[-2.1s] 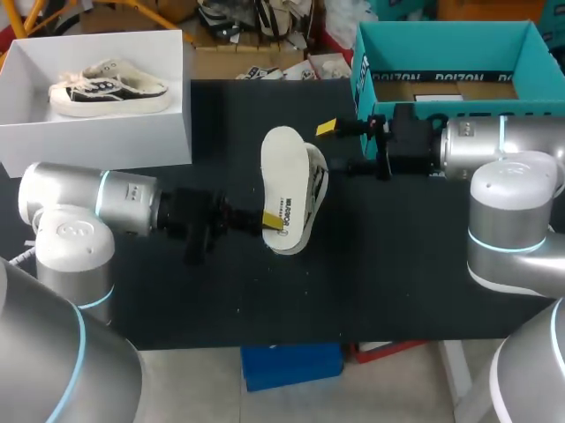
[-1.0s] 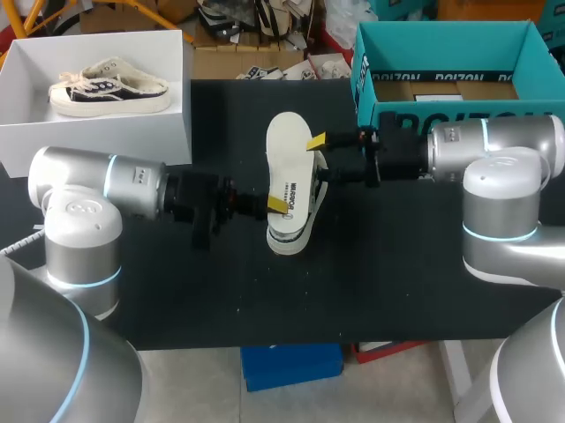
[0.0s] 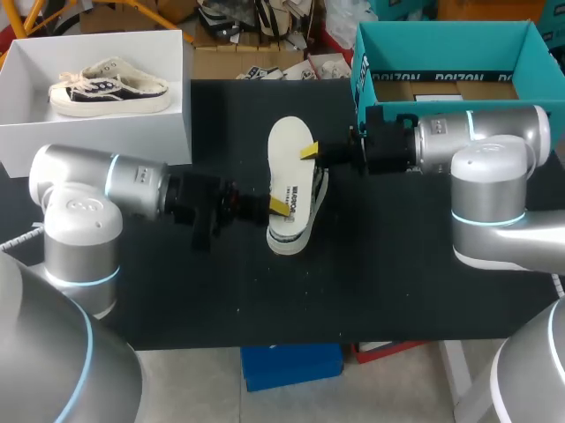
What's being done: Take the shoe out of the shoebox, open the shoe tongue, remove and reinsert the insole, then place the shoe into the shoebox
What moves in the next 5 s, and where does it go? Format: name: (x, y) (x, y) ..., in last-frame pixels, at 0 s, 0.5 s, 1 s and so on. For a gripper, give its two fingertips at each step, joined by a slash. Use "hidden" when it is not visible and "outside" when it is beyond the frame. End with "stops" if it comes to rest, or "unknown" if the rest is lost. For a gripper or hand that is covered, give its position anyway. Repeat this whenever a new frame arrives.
robot's left gripper: (288, 213)/(287, 217) (277, 208)/(259, 230) (278, 201)/(245, 220) (288, 194)/(242, 205) (294, 192)/(242, 196) (301, 181)/(250, 184) (299, 148)/(250, 151) (311, 114)/(265, 118) (315, 98)/(270, 103) (320, 119)/(274, 124) (316, 161)/(267, 165)

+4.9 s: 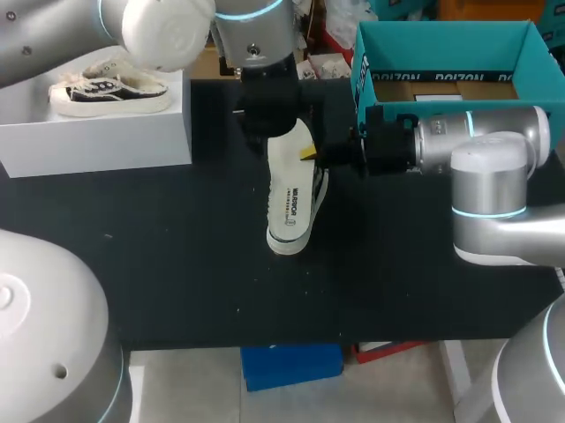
white insole: (290, 176) (290, 176) (290, 176) (290, 176) (290, 176) (290, 176) (290, 176) (290, 175) (290, 175) (295, 180) (284, 201)
robot's left gripper: (319, 150)/(270, 154) (308, 193)/(257, 198) (304, 198)/(256, 211) (277, 185)/(239, 209) (266, 177)/(249, 209) (254, 176)/(255, 207) (251, 176)/(261, 206) (271, 164)/(277, 192) (286, 167)/(288, 179) (294, 180)/(294, 182) (286, 199)/(285, 201)
robot's right gripper: (299, 156)/(300, 157) (299, 156)/(300, 157) (299, 156)/(299, 157) (299, 156)/(299, 157) (299, 156)/(299, 157) (299, 156)/(299, 157) (299, 156)/(299, 157) (299, 156)/(299, 157) (299, 156)/(299, 157) (301, 153)/(304, 161) (315, 158)/(327, 185)

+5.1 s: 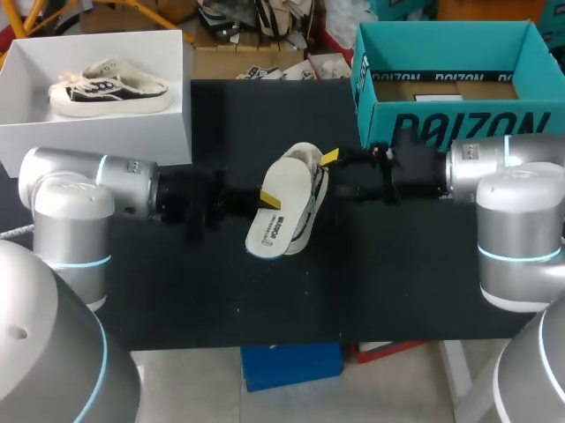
white insole: (280, 207) (261, 230) (251, 245) (247, 248) (253, 239) (264, 230) (274, 217) (280, 210) (286, 206) stops
robot's left gripper: (279, 206)/(279, 208) (260, 229)/(259, 231) (253, 244)/(252, 246) (245, 247)/(244, 249) (253, 238)/(251, 240) (266, 230)/(264, 231) (274, 217)/(272, 219) (281, 210)/(279, 211) (288, 207)/(286, 208) (292, 203)/(290, 204) (301, 197)/(282, 208)
robot's right gripper: (321, 163)/(333, 190) (339, 174)/(355, 203) (350, 186)/(369, 216) (351, 190)/(372, 221) stops

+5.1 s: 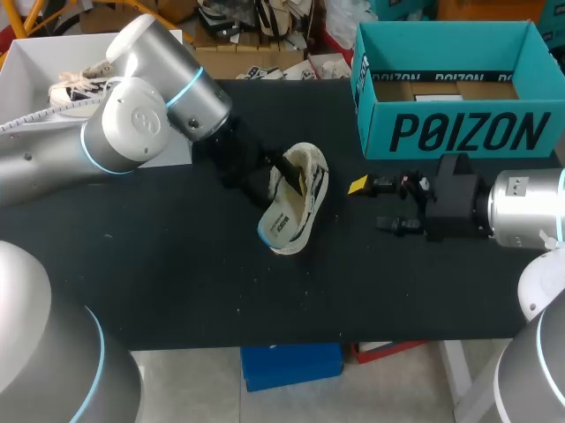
white insole: (286, 210) (286, 209) (289, 207) (291, 202) (293, 197) (296, 192) (296, 194) stops
robot's left gripper: (303, 194)/(278, 209) (289, 209)/(270, 220) (279, 218)/(277, 220) (284, 210)/(281, 212) (290, 203)/(287, 204) (297, 198)/(292, 200) (311, 191)/(283, 206) (296, 199)/(281, 206) (273, 214)/(273, 214) (269, 221)/(269, 221) (269, 226)/(269, 226)

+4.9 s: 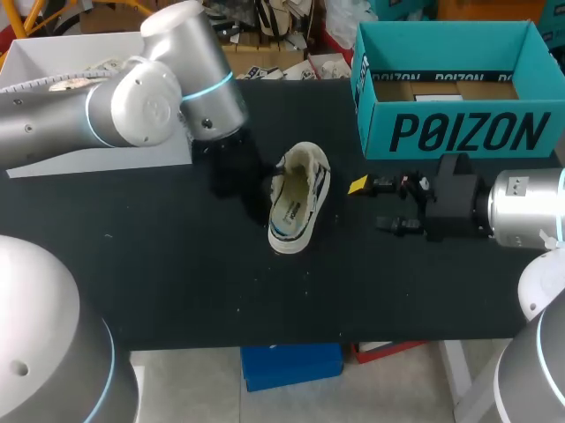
robot's left gripper: (269, 226)/(269, 226) (277, 223)/(277, 223) (282, 221)/(282, 221) (279, 211)/(279, 211) (284, 223)/(284, 223) (293, 234)/(293, 234) (308, 226)/(308, 226) (286, 183)/(286, 183) (266, 153)/(266, 153) (279, 150)/(279, 150) (290, 145)/(290, 145)

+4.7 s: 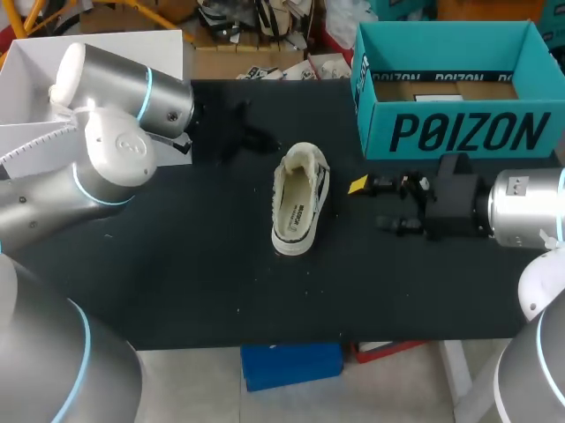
robot's left gripper: (281, 146)/(281, 146) (299, 144)/(299, 144) (303, 163)/(303, 163) (300, 186)/(300, 186) (291, 175)/(291, 175) (266, 162)/(251, 176) (237, 145)/(209, 182) (204, 145)/(180, 187) (201, 158)/(184, 201) (195, 140)/(181, 180) (192, 138)/(180, 178)

